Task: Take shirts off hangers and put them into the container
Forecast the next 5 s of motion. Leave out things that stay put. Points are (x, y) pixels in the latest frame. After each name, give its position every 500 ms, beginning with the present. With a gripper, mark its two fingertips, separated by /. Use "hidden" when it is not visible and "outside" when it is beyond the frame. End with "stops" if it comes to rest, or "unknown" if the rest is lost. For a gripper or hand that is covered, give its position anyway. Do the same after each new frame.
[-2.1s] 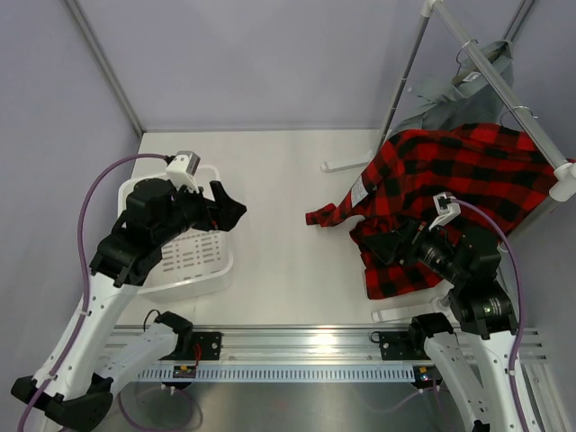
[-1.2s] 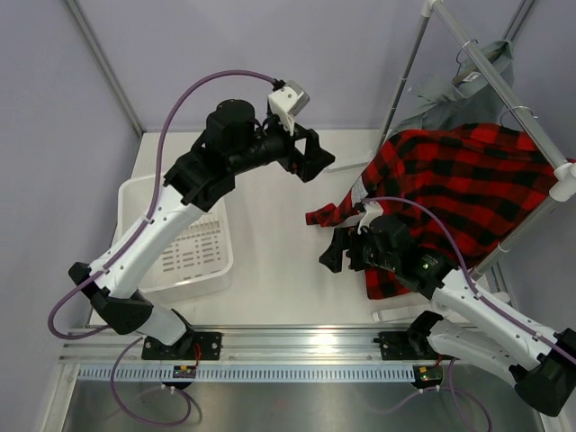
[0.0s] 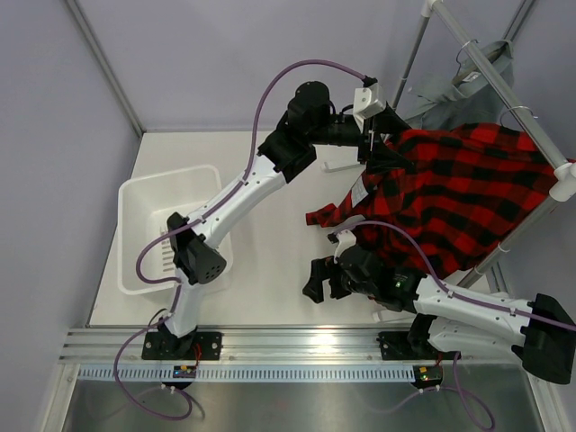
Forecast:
red and black plaid shirt: (443, 195) (445, 197) (446, 200) (447, 203) (442, 206) (425, 208) (376, 214) (323, 228) (312, 242) (314, 247) (319, 246)
grey hanger with metal hook: (490, 148) (491, 149) (493, 152) (495, 155) (485, 158) (454, 162) (384, 162) (317, 174) (304, 194) (309, 200) (320, 196)
grey shirt: (450, 121) (450, 121) (450, 121) (450, 121) (450, 121) (448, 121) (445, 123) (438, 129) (435, 133) stops
grey hanger with metal hook: (465, 80) (465, 80) (465, 80) (465, 80) (465, 80) (465, 80) (460, 82) (454, 87) stops
robot's left gripper: (413, 132)/(413, 163) (428, 137)/(427, 157) (430, 137)/(431, 158) (433, 154)/(434, 155) (430, 149)/(431, 151) (400, 162)/(401, 163) (350, 170)/(351, 171) (274, 192)/(275, 193) (269, 216)/(270, 217) (272, 222)/(273, 223) (272, 221)/(278, 228)
robot's right gripper: (305, 290)/(329, 282) (302, 291)/(326, 282) (304, 287)/(328, 278) (305, 286)/(328, 277) (307, 288)/(331, 279) (312, 287)/(336, 278) (325, 284)/(347, 275) (318, 232)/(343, 217) (306, 179)/(328, 169) (308, 169)/(324, 162) (311, 165)/(311, 165)

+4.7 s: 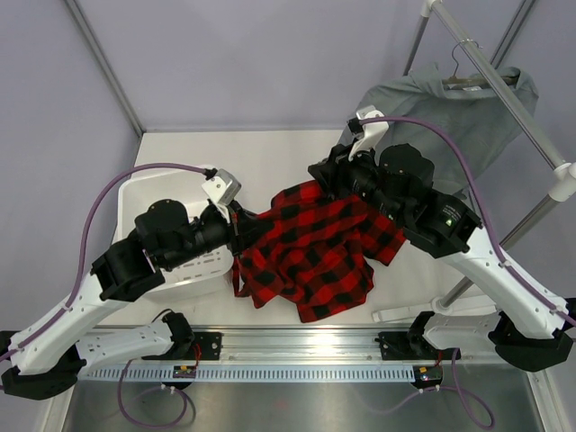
red and black plaid shirt: (315, 248) (322, 245) (329, 241) (335, 238) (339, 235) (340, 239) (335, 254) (330, 269) (328, 273) stops
grey hanger with metal hook: (311, 200) (324, 194) (337, 188) (347, 180) (349, 168) (351, 165) (349, 178) (348, 192) (346, 196) (338, 199) (331, 201)
robot's left gripper: (273, 223)/(274, 223) (266, 221)/(277, 233) (276, 247)/(277, 247) (277, 260)/(277, 260) (312, 301)/(312, 301) (292, 279)/(303, 296) (326, 224)/(348, 252) (321, 225)/(343, 249) (309, 215)/(334, 235) (306, 218)/(307, 219) (301, 216)/(302, 217)
robot's right gripper: (310, 167)/(319, 163) (319, 163)/(319, 163) (333, 145)/(333, 145) (341, 138)/(341, 138) (356, 101)/(356, 101) (350, 110)/(350, 110) (342, 128)/(342, 128) (334, 136)/(334, 136) (335, 141)/(335, 141) (338, 159)/(362, 153) (339, 213)/(361, 206)

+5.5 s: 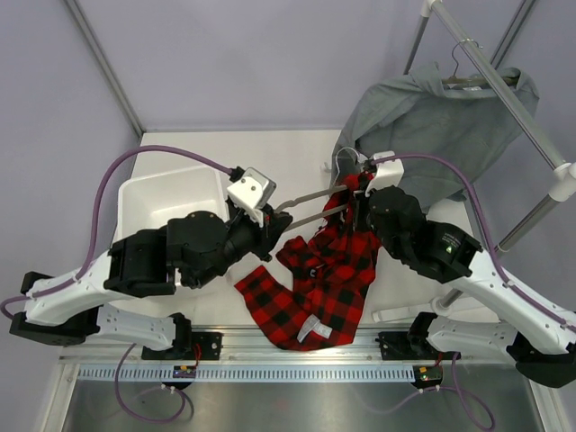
grey hanger with metal hook: (324, 202) (296, 207) (264, 192) (331, 172) (397, 148) (411, 126) (440, 143) (463, 157) (483, 156) (491, 157) (490, 158)
robot's left gripper: (290, 216)/(291, 217) (259, 217)/(260, 218) (205, 206)/(206, 207) (314, 195)/(315, 196) (380, 169)/(381, 170) (394, 162)/(395, 163) (416, 173)/(418, 174) (442, 194)/(444, 194) (456, 185)/(457, 186) (464, 184)/(465, 185) (462, 183)/(467, 185)
robot's right gripper: (353, 201)/(353, 201) (394, 210)/(394, 210) (390, 230)/(390, 230) (338, 270)/(338, 270) (332, 282)/(332, 282) (330, 286)/(330, 286) (328, 290)/(328, 290) stops

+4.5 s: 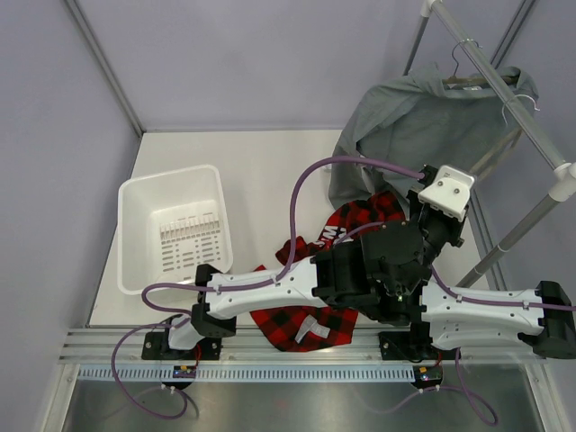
red and black plaid shirt: (324, 277) (324, 277) (324, 277) (324, 277) (324, 274) (322, 265) (320, 268) (316, 256) (294, 230) (270, 204) (263, 197)
grey hanger with metal hook: (491, 158) (490, 158) (494, 160) (481, 162) (487, 165) (486, 165) (486, 165) (485, 164) (486, 164) (479, 162) (475, 162)
robot's left gripper: (464, 184)/(465, 185) (462, 183)/(467, 185) (445, 196)/(483, 218) (269, 224)/(318, 255) (236, 235)/(273, 257) (268, 234)/(305, 254) (277, 224)/(312, 243) (297, 203)/(298, 203) (267, 161)/(268, 161) (235, 126)/(236, 126) (231, 116)/(231, 116)
robot's right gripper: (326, 290)/(326, 290) (324, 291)/(324, 291) (322, 292)/(322, 292) (322, 287)/(322, 287) (322, 229)/(322, 229) (309, 192)/(309, 192) (305, 199)/(305, 199) (314, 199)/(314, 199) (335, 201)/(368, 188) (311, 259)/(311, 259) (251, 276)/(251, 276)

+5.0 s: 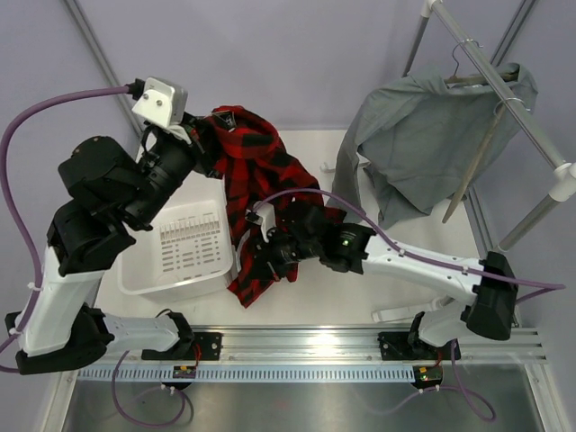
red and black plaid shirt: (263, 196) (204, 173) (186, 183) (192, 203) (192, 167) (118, 150) (109, 148) (127, 147) (146, 146) (158, 168) (168, 198)
robot's left gripper: (229, 117)/(230, 117) (150, 137)/(151, 137) (126, 170)/(127, 171) (132, 190)/(133, 190) (111, 115)/(112, 115) outside outside outside (96, 51)/(97, 51) (0, 104)/(1, 104) (165, 137)/(165, 137)
robot's right gripper: (249, 275)/(249, 275) (223, 214)/(223, 214) (196, 209)/(196, 209) (178, 227)/(178, 227) (237, 216)/(237, 216) (289, 242)/(289, 242) (291, 258)/(291, 258) (294, 258)/(294, 258) (300, 259)/(300, 259) (293, 270)/(293, 270) (305, 269)/(305, 269)

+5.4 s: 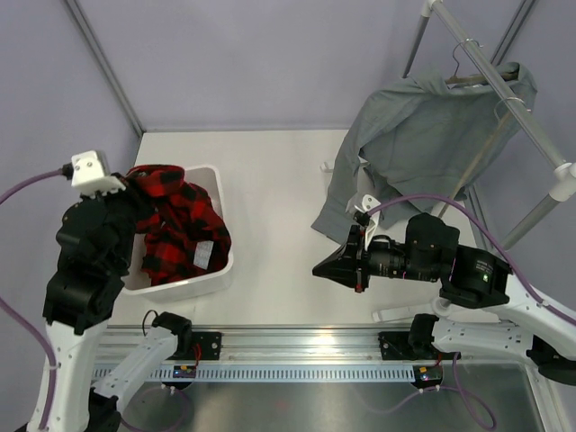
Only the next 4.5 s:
red and black plaid shirt: (177, 225) (183, 241) stops
grey hanger with metal hook: (455, 88) (455, 88) (455, 88) (455, 88) (455, 88) (455, 88) (455, 88) (459, 87) (463, 79) (464, 72)
robot's left gripper: (142, 178)/(142, 178) (176, 214)/(177, 214) (159, 228)/(184, 218) (220, 156)/(244, 164) (292, 108)/(318, 131) (355, 85)/(369, 115) (392, 83)/(403, 114) (403, 93)/(407, 100) (409, 94)/(410, 95) (404, 81)/(405, 82)
robot's right gripper: (314, 269)/(314, 269) (335, 245)/(335, 245) (342, 216)/(342, 216) (341, 149)/(355, 142) (399, 127)/(427, 114) (396, 134)/(421, 120) (398, 137)/(419, 126) (399, 137)/(417, 127) (404, 138)/(420, 129) (418, 139)/(434, 130)

